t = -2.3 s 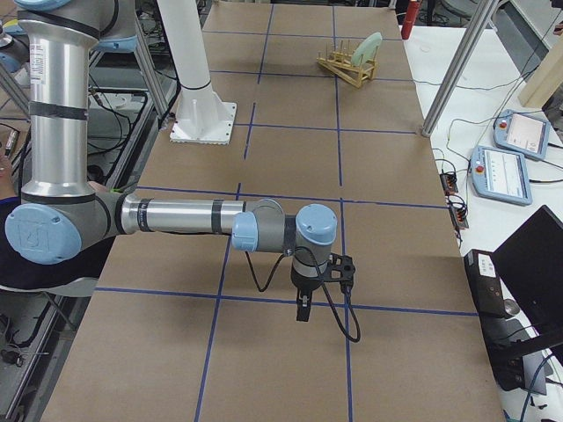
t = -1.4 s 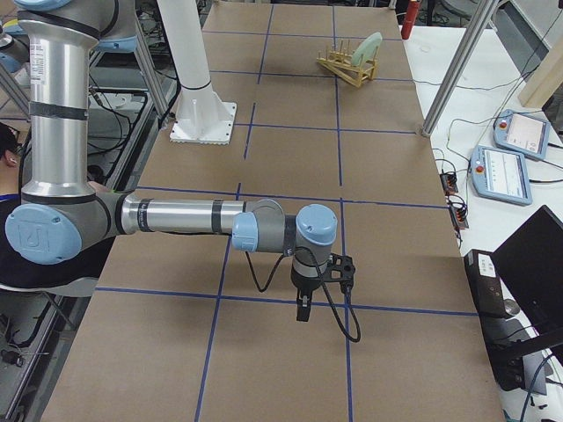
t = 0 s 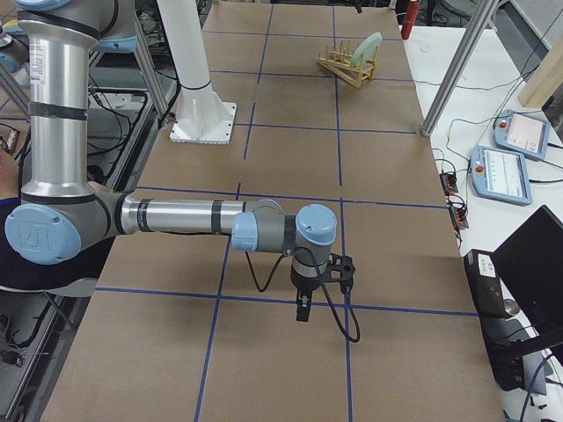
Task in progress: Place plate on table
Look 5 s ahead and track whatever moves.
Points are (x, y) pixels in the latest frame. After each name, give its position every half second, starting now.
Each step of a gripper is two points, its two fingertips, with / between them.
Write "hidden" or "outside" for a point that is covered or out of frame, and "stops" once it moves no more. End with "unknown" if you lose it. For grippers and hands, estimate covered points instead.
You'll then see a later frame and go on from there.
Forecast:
pale green plate: (366, 49) (366, 49) (366, 49) (366, 49) (366, 49) (366, 49) (366, 46) (366, 36) (357, 27) (349, 19) (344, 35)
right gripper: (360, 12)/(369, 7) (362, 20)/(373, 15) (365, 28)/(376, 23) (368, 36)/(379, 32) (370, 37)/(377, 34) (373, 39)/(376, 36) (373, 35)/(375, 33) (373, 25)/(375, 22) (365, 16)/(368, 13) (358, 6)/(361, 4) (347, 29)/(348, 26)

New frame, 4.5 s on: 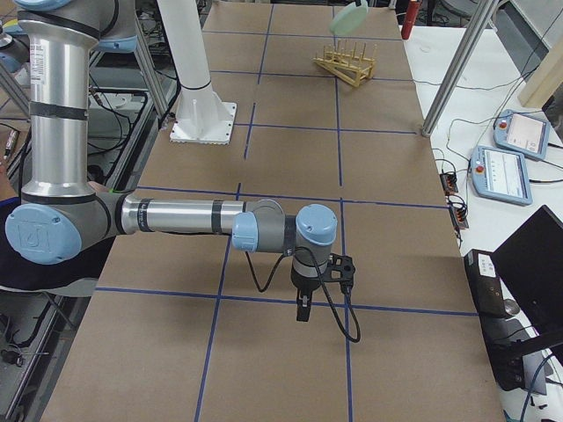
pale green plate: (348, 18) (344, 35) (339, 52) (334, 69) (327, 79) (319, 88) (317, 97) stops
right gripper: (358, 6)/(361, 4) (346, 30)/(348, 27) (335, 53)/(336, 50) (323, 76)/(323, 73) (314, 85)/(315, 82) (306, 93)/(307, 89) (304, 91)/(305, 85) (323, 57)/(324, 51) (341, 25)/(341, 19) outside outside

